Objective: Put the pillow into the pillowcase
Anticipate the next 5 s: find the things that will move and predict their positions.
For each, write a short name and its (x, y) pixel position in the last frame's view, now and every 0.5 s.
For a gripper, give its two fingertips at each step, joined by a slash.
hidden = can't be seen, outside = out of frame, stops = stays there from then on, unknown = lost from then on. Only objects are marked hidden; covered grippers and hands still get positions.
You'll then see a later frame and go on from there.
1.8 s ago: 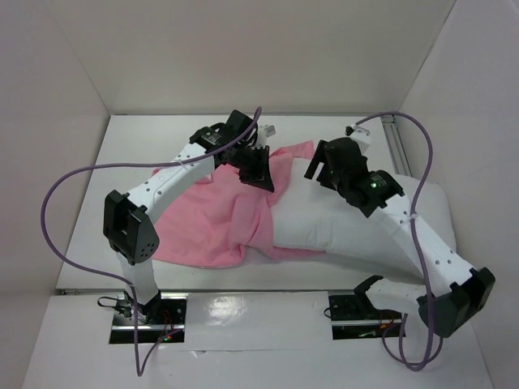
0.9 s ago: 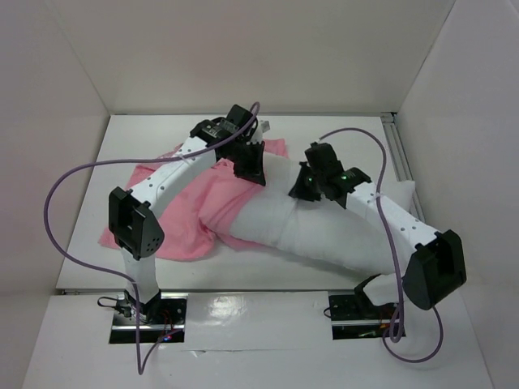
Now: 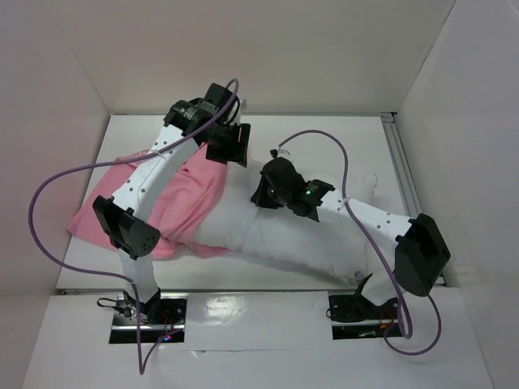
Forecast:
white pillow: (284, 220) (281, 219) (280, 219) (284, 224) (287, 223) (287, 220) (287, 220) (284, 214) (278, 191) (269, 161) (273, 169)
pink pillowcase: (157, 199) (155, 202) (156, 202) (168, 195) (173, 187) (173, 185) (174, 184) (173, 178) (166, 173) (158, 171) (182, 194)
robot's left gripper: (227, 162)/(246, 164) (205, 150)/(225, 149) (224, 149)/(224, 149) (279, 165)/(279, 165) (244, 143)/(266, 144) (178, 226)/(196, 220) (182, 235)/(194, 228) (188, 221)/(188, 221) (218, 176)/(218, 176) (224, 199)/(224, 199) (261, 160)/(261, 160)
robot's right gripper: (253, 200)/(253, 200) (250, 204)/(250, 204) (250, 204)/(250, 204) (255, 203)/(255, 203) (269, 188)/(273, 189) (250, 174)/(280, 172) (249, 203)/(278, 192) (251, 220)/(270, 208) (254, 149)/(254, 149) (250, 166)/(250, 166) (266, 144)/(266, 144)

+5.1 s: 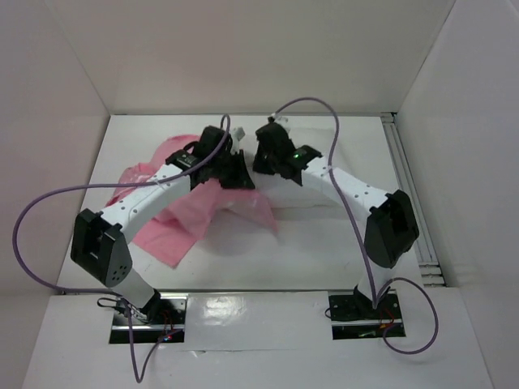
white pillow: (274, 170) (271, 175) (271, 175) (271, 174) (294, 166) (270, 185) (288, 174) (293, 183) (297, 191) (295, 183) (295, 175)
pink pillowcase: (187, 199) (180, 212) (177, 212) (182, 203) (219, 211) (211, 153) (256, 130) (255, 129) (255, 128) (251, 126) (248, 124)
robot's left gripper: (255, 187)/(255, 187) (226, 160)/(243, 159) (196, 161)/(220, 157) (229, 160)/(229, 160) (296, 163)/(296, 163) (289, 158)/(289, 158) (257, 174)/(282, 177) (203, 188)/(227, 186) (207, 199)/(229, 196) (214, 197)/(237, 194) (228, 182)/(230, 182)
robot's right gripper: (256, 165)/(256, 165) (239, 170)/(265, 172) (322, 148)/(348, 160) (320, 183)/(320, 183) (310, 143)/(310, 143) (295, 215)/(295, 215) (279, 203)/(303, 207) (275, 171)/(307, 169) (284, 192)/(284, 192) (283, 172)/(283, 172) (288, 174)/(288, 174)

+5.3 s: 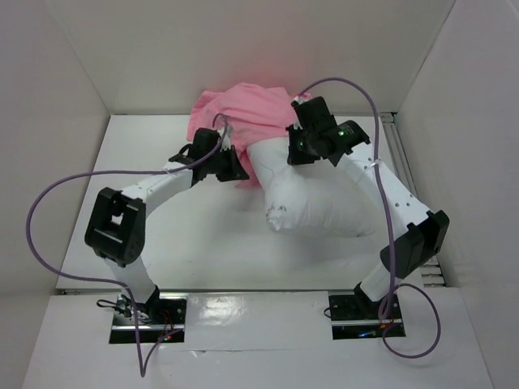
white pillow: (297, 169) (294, 148) (280, 146) (264, 204) (259, 213) (256, 217) (254, 218) (243, 215) (238, 209) (233, 202) (232, 199)
pink pillowcase: (246, 122) (233, 128) (212, 163) (180, 195) (178, 207) (180, 212) (178, 212) (182, 201) (203, 175) (220, 154) (225, 149)
robot's left gripper: (249, 177)/(249, 177) (261, 188)/(261, 188) (289, 131)/(289, 131) (261, 242)/(271, 243) (243, 163)/(260, 166) (231, 171)/(251, 175) (231, 171)/(231, 171) (269, 173)/(269, 173) (295, 170)/(295, 170) (277, 155)/(300, 159) (246, 202)/(275, 213)
robot's right gripper: (290, 160)/(290, 160) (277, 156)/(277, 156) (300, 104)/(300, 104) (277, 211)/(282, 211) (291, 183)/(321, 185) (321, 186)/(348, 197) (326, 204)/(346, 220) (296, 196)/(296, 196) (303, 194)/(303, 194) (252, 249)/(271, 246) (313, 194)/(330, 201)

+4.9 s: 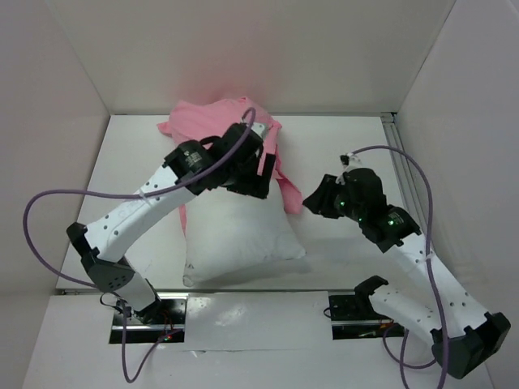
white pillow: (232, 199) (232, 199) (231, 189) (243, 172) (270, 179) (255, 171) (243, 169) (266, 179) (303, 192) (315, 195) (320, 192)
pink pillowcase: (225, 149) (225, 149) (227, 147) (258, 163) (288, 154) (289, 149) (284, 153) (300, 152) (319, 146) (319, 145) (319, 142)
robot's left gripper: (242, 184)/(269, 191) (249, 218)/(272, 228) (250, 205)/(250, 205) (228, 138)/(228, 138) (270, 197)/(270, 197) (213, 182)/(239, 182) (191, 173)/(215, 170) (188, 169)/(206, 164) (231, 200)/(253, 201) (209, 205)/(231, 203) (226, 201)/(249, 205)
robot's right gripper: (303, 202)/(312, 203) (302, 202)/(324, 210) (291, 200)/(291, 200) (279, 197)/(279, 197) (304, 229)/(311, 228) (283, 195)/(309, 194) (276, 213)/(277, 213) (310, 186)/(310, 186) (293, 171)/(318, 171) (277, 205)/(288, 204) (299, 188)/(299, 188)

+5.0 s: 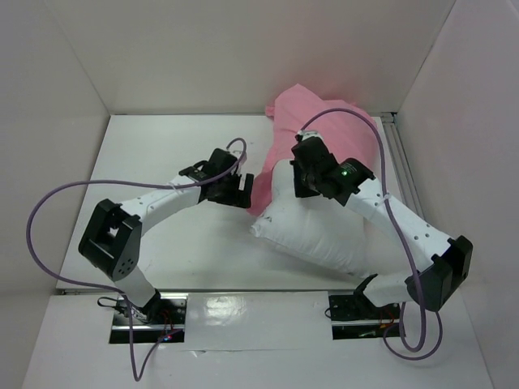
white pillow: (320, 192) (321, 187) (309, 177) (275, 164) (257, 148) (246, 182) (244, 182) (244, 182) (232, 177) (230, 171) (230, 166)
pink pillowcase: (319, 142) (318, 141) (299, 141) (248, 157) (227, 150) (197, 161) (199, 167) (199, 168) (203, 166) (220, 173) (216, 154)
robot's left gripper: (227, 200)/(250, 205) (245, 196)/(262, 200) (270, 171)/(270, 171) (244, 225)/(244, 225) (257, 215)/(257, 215) (226, 213)/(240, 218) (232, 174)/(257, 179) (230, 167)/(243, 171) (254, 166)/(254, 166) (283, 148)/(283, 148) (286, 156)/(286, 156)
robot's right gripper: (299, 188)/(299, 188) (302, 193)/(302, 193) (298, 141)/(298, 141) (281, 174)/(281, 174) (261, 141)/(261, 141) (248, 176)/(270, 172) (315, 196)/(339, 204) (297, 213)/(315, 226) (279, 208)/(279, 208) (264, 176)/(264, 176) (276, 172)/(276, 172)

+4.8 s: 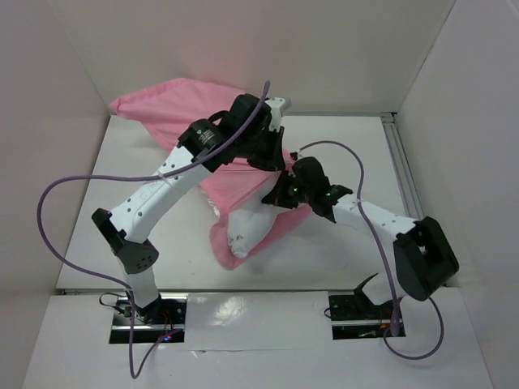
white pillow: (227, 166) (235, 165) (242, 165) (242, 165) (242, 165) (238, 160) (237, 143) (211, 155) (208, 167) (214, 176) (214, 177)
pink pillowcase: (212, 154) (220, 154) (227, 155) (227, 155) (227, 155) (224, 152) (218, 147) (194, 151) (187, 163) (194, 174) (195, 175)
robot's left gripper: (286, 167)/(286, 167) (293, 164)/(293, 164) (239, 200)/(258, 201) (225, 255)/(249, 253) (248, 249)/(262, 248) (256, 239)/(256, 239) (271, 196)/(271, 196) (268, 218)/(268, 218) (256, 208)/(271, 211) (264, 166)/(290, 171) (267, 151)/(290, 157)
robot's right gripper: (265, 199)/(265, 199) (287, 166)/(287, 166) (295, 181)/(314, 188) (300, 202)/(322, 209) (290, 214)/(311, 220) (282, 220)/(282, 220) (261, 139)/(261, 139) (256, 200)/(256, 200) (258, 210)/(266, 210) (313, 196)/(330, 202) (304, 184)/(316, 194)

